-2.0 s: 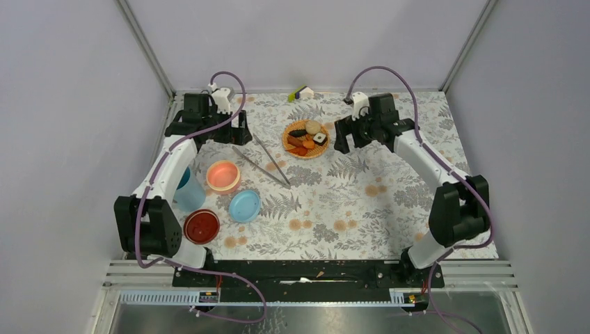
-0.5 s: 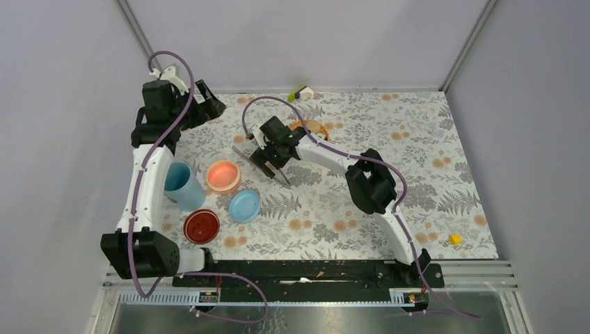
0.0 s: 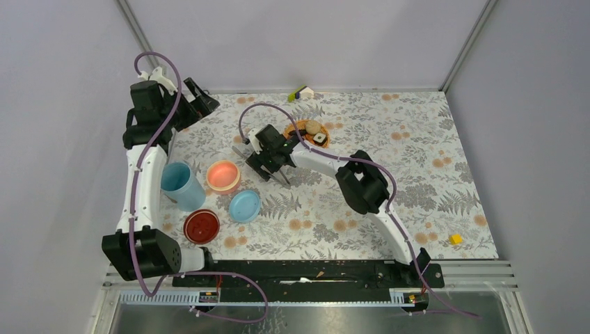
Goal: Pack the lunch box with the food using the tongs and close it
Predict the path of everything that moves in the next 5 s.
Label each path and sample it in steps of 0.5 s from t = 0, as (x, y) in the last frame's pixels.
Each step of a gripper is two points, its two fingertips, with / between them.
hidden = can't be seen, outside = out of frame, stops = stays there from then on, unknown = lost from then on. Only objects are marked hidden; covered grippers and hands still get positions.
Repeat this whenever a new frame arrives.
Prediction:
metal tongs: (261, 160) (261, 160) (261, 160) (261, 160) (261, 161) (263, 162) (268, 157) (274, 152) (274, 147) (271, 143) (273, 153)
robot's left gripper: (197, 115)/(218, 102) (196, 115)/(216, 102) (195, 116)/(214, 102) (193, 119)/(211, 104) (195, 120)/(211, 105) (196, 120)/(212, 105) (199, 121)/(214, 106) (203, 120)/(218, 108) (209, 120)/(226, 121) (234, 125)/(245, 150) (250, 130)/(254, 159)
robot's right gripper: (263, 176)/(275, 161) (258, 170)/(270, 156) (259, 171)/(271, 157) (259, 172)/(271, 158) (262, 176)/(274, 163) (265, 175)/(273, 166) (278, 171)/(285, 164) (275, 160)/(281, 154) (279, 148)/(285, 144) (275, 149)/(280, 146) (272, 157)/(277, 155)

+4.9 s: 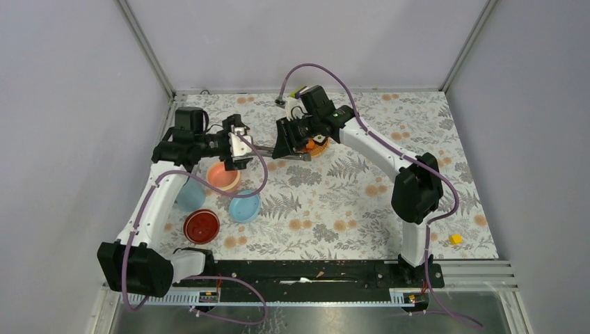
metal tongs: (273, 152) (274, 158) (274, 158) (274, 158) (275, 157) (277, 151) (293, 132) (320, 123) (335, 125) (335, 130) (333, 134)
robot's left gripper: (249, 129)/(253, 158) (260, 141)/(259, 165) (260, 154)/(260, 159) (260, 154)/(259, 159) (261, 154)/(260, 159) (258, 138)/(260, 162) (215, 110)/(237, 126) (208, 121)/(231, 122) (203, 120)/(225, 118) stops
robot's right gripper: (273, 157)/(277, 155) (268, 161)/(272, 159) (266, 166)/(270, 163) (265, 169)/(272, 164) (268, 167)/(273, 164) (272, 164)/(275, 162) (301, 140)/(306, 137) (324, 133)/(330, 127) (341, 135)/(348, 128) (341, 139)/(348, 132) (340, 144)/(347, 137)

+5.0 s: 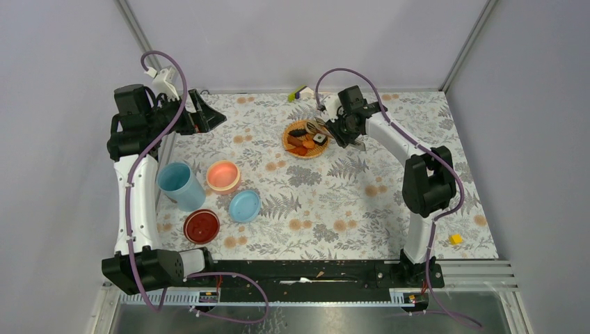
metal tongs: (333, 134) (334, 132) (319, 127) (261, 150) (252, 166) (250, 173) (248, 174) (264, 162) (296, 142) (340, 141) (345, 143)
round beige food piece: (313, 127) (312, 126) (288, 120) (229, 150) (221, 172) (222, 179) stops
robot's left gripper: (205, 118)/(225, 116) (205, 118)/(224, 116) (200, 117)/(220, 113) (186, 118)/(202, 108) (176, 118)/(192, 105) stops
robot's right gripper: (340, 144)/(346, 138) (340, 140)/(345, 136) (325, 135)/(328, 130) (275, 155)/(277, 149) (261, 173)/(262, 168) (260, 179)/(261, 174) (257, 183)/(259, 173) (254, 178)/(257, 167) (299, 152)/(305, 143) (349, 150)/(356, 141) (350, 153)/(356, 144)

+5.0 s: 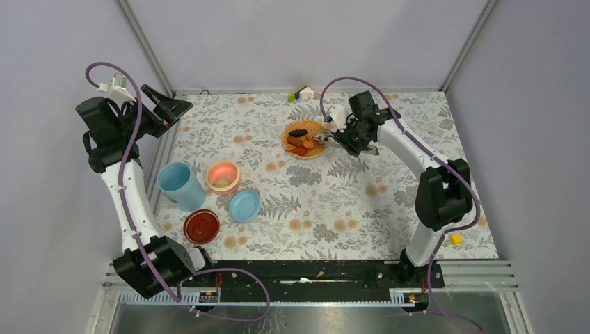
metal tongs: (345, 143) (344, 141) (344, 139) (332, 136) (317, 133) (302, 129) (264, 148) (253, 164) stops
black and white sushi roll: (320, 138) (320, 138) (320, 138) (306, 135) (289, 130) (271, 126) (234, 148) (224, 167) (224, 171) stops
robot's right gripper: (350, 153)/(356, 144) (351, 151)/(357, 142) (350, 149)/(357, 139) (350, 149)/(355, 140) (350, 144)/(355, 137) (318, 135)/(322, 127) (272, 156)/(275, 149) (263, 170)/(265, 163) (263, 174)/(266, 167) stops

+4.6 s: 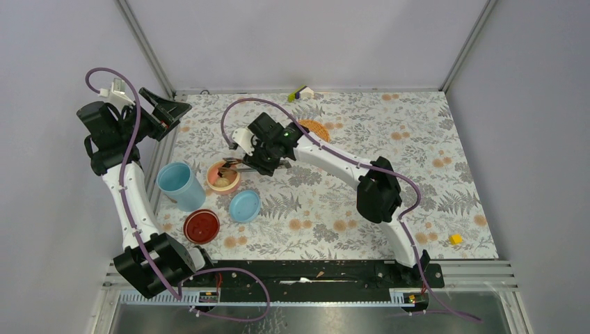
metal tongs: (252, 166) (249, 167) (257, 157) (294, 144) (325, 136) (326, 133) (323, 131) (320, 131) (318, 132) (318, 127) (301, 121)
dark oblong food piece: hidden hidden hidden (298, 133) (298, 133) (298, 133) (297, 133) (294, 131) (293, 130) (290, 123) (267, 115)
robot's right gripper: (262, 174)/(265, 163) (260, 175)/(263, 165) (259, 167)/(262, 157) (308, 145)/(314, 138) (335, 146)/(341, 138) (333, 143)/(338, 135) (332, 141)/(337, 132) (329, 140)/(334, 131) (329, 141)/(333, 135) (329, 138)/(332, 132) (318, 124)/(321, 118)

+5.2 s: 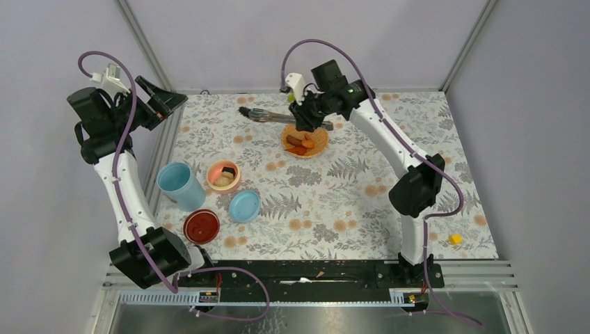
metal tongs: (286, 119) (241, 139) (223, 167) (210, 172) (209, 172) (208, 172) (220, 162) (240, 146) (261, 130) (291, 130) (318, 135)
dark oblong food piece: (248, 113) (196, 138) (179, 170) (166, 173) (165, 173) (166, 173) hidden hidden hidden hidden hidden
robot's right gripper: (297, 129)/(300, 123) (255, 147)/(257, 141) (237, 173)/(239, 167) (225, 179)/(226, 172) (222, 179)/(224, 173) (223, 179)/(225, 172) (223, 179)/(225, 169) (225, 175)/(228, 165) (267, 142)/(273, 133) (329, 145)/(335, 137) (343, 149)/(348, 140)

